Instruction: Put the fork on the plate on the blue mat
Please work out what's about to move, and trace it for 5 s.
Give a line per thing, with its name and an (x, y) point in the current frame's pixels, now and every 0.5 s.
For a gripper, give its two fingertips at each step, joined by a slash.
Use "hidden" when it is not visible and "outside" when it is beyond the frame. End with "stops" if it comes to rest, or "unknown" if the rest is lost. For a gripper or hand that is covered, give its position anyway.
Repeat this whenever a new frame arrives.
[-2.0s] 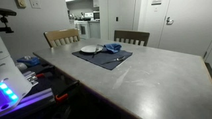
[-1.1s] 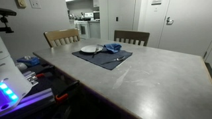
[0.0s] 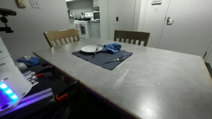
gripper: outside outside outside (94, 12)/(84, 16) (98, 28)/(88, 30) (97, 38)/(87, 38) (96, 46)/(86, 45) (97, 46)/(87, 45) (99, 48)/(89, 48) (100, 48)/(90, 48) (101, 48)/(91, 49)

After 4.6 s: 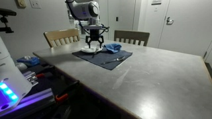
metal fork: (95, 52) (95, 52) (95, 52) (95, 52) (95, 52) (96, 52) (94, 51) (95, 51) (96, 52) (100, 52) (100, 52)
gripper: (100, 48)/(90, 48) (101, 49)/(91, 49) (101, 49)/(91, 50) (100, 49)/(92, 50) (99, 50)/(94, 50) (97, 50)/(97, 50) (96, 50)/(95, 50) (97, 48)/(97, 48) (99, 50)/(98, 50) (103, 51)/(102, 51) (106, 52)/(105, 52)

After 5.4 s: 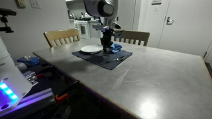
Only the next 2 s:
metal fork: (100, 52) (101, 54) (102, 57) stops
gripper: (105, 52)/(104, 52) (105, 53)/(105, 53) (107, 57)/(106, 56) (110, 58)/(108, 56) (113, 57)/(109, 54)

